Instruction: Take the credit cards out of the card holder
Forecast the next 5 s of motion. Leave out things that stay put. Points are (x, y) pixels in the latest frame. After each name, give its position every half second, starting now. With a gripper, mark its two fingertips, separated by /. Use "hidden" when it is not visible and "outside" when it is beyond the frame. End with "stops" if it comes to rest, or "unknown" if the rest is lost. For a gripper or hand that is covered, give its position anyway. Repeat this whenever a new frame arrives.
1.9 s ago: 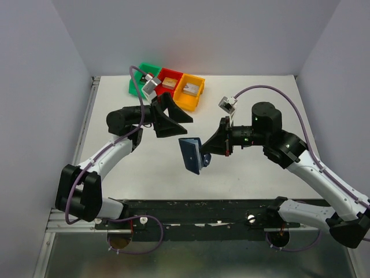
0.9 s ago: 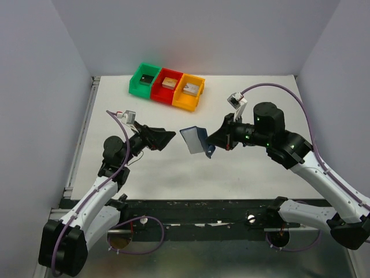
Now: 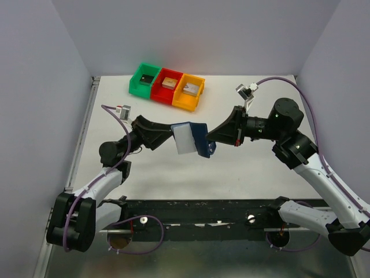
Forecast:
silver credit card: hidden hidden hidden hidden hidden (178, 141) (180, 138) (186, 135) (191, 136) (190, 138) (187, 142)
robot's left gripper: (171, 124)/(172, 130) (172, 123)/(172, 133) (174, 127)/(173, 137) (173, 131)/(172, 138) (172, 134)/(171, 138) (172, 134)/(172, 134) (171, 132)/(171, 132) (182, 127)/(182, 127) (190, 129)/(190, 129) (189, 130)/(189, 130) (180, 129)/(190, 135)
robot's right gripper: (206, 136)/(206, 136) (205, 135)/(205, 135) (206, 131)/(206, 131) (205, 131)/(205, 131) (205, 131)/(205, 131) (205, 131)/(205, 131) (205, 135)/(205, 131) (208, 130)/(215, 122) (203, 130)/(216, 125) (208, 135)/(210, 134) (205, 141)/(205, 141)

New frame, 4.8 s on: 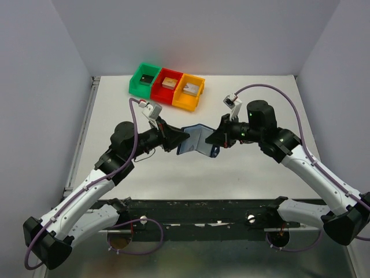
blue card holder: (198, 141) (192, 146) (190, 159) (188, 161) (188, 162) stops
silver credit card: (189, 140) (184, 145) (183, 159) stops
robot's left gripper: (187, 132)/(189, 133) (166, 134)/(180, 136) (158, 149)/(172, 148) (173, 153)/(182, 153) (177, 156)/(184, 156) (176, 156)/(183, 156) (174, 154)/(181, 153) (170, 154)/(175, 153) (174, 156)/(182, 155) (176, 156)/(184, 155) (169, 154)/(177, 152)
robot's right gripper: (206, 140)/(206, 140) (201, 145)/(201, 145) (197, 159)/(197, 159) (196, 161)/(196, 161) (198, 162)/(200, 162) (199, 156)/(209, 156) (192, 145)/(195, 144) (188, 162)/(189, 161) (196, 162)/(198, 162) (200, 155)/(203, 155) (190, 158)/(192, 156)

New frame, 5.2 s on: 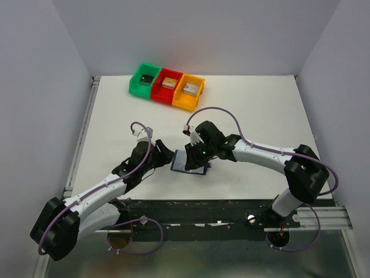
robot's left gripper: (166, 155)/(174, 153) (164, 157)/(172, 154) (165, 158)/(173, 156) (173, 153)/(174, 153) (177, 155)/(177, 155) (177, 157)/(177, 157) stops
robot's right gripper: (186, 168)/(188, 167) (193, 178)/(196, 177) (195, 174)/(199, 172) (186, 157)/(190, 156) (184, 154)/(188, 155) (187, 156)/(190, 157) (188, 157)/(192, 158) (189, 156)/(193, 157) (186, 151)/(190, 152) (187, 156)/(191, 157) (187, 157)/(191, 158)

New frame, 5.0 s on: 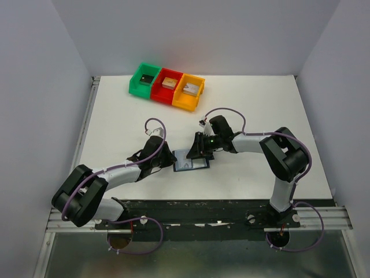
blue card holder: (191, 160) (191, 160) (191, 160) (191, 158) (191, 157) (192, 155) (192, 153) (187, 147) (192, 154) (191, 163) (190, 164)
silver credit card: (184, 160) (183, 160) (183, 160) (183, 158) (184, 157) (185, 156) (185, 154) (184, 151) (186, 157) (184, 161) (183, 161)
robot's right gripper: (187, 157)/(191, 158) (187, 158)/(191, 159) (186, 158)/(190, 159) (186, 155)/(189, 157) (187, 155)/(190, 157) (188, 153)/(190, 155) (187, 152)/(190, 153) (184, 146)/(185, 147) (187, 153)/(189, 154) (187, 162)/(190, 163) (186, 162)/(189, 164)

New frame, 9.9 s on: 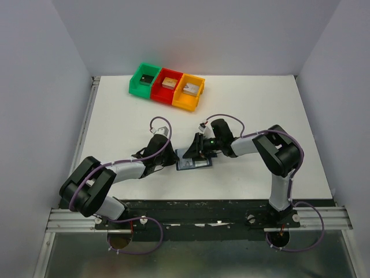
silver credit card: (186, 159) (187, 159) (188, 159) (190, 159) (193, 158) (196, 156) (201, 152) (199, 155) (197, 163) (193, 158) (178, 140)
robot's left gripper: (179, 158)/(179, 158) (179, 159)/(179, 159) (179, 159)/(179, 159) (179, 159)/(179, 159) (179, 159)/(179, 159) (179, 160)/(179, 160) (176, 159)/(176, 159) (171, 139)/(180, 139) (181, 145)/(183, 152) (188, 160)/(188, 163) (176, 143)/(176, 143)
robot's right gripper: (183, 158)/(186, 160) (185, 159)/(188, 161) (187, 159)/(190, 161) (190, 159)/(193, 160) (192, 157)/(194, 159) (195, 156)/(195, 157) (203, 154)/(203, 154) (206, 147)/(206, 147) (199, 166)/(199, 166) (197, 167)/(197, 167) (204, 153)/(211, 147)

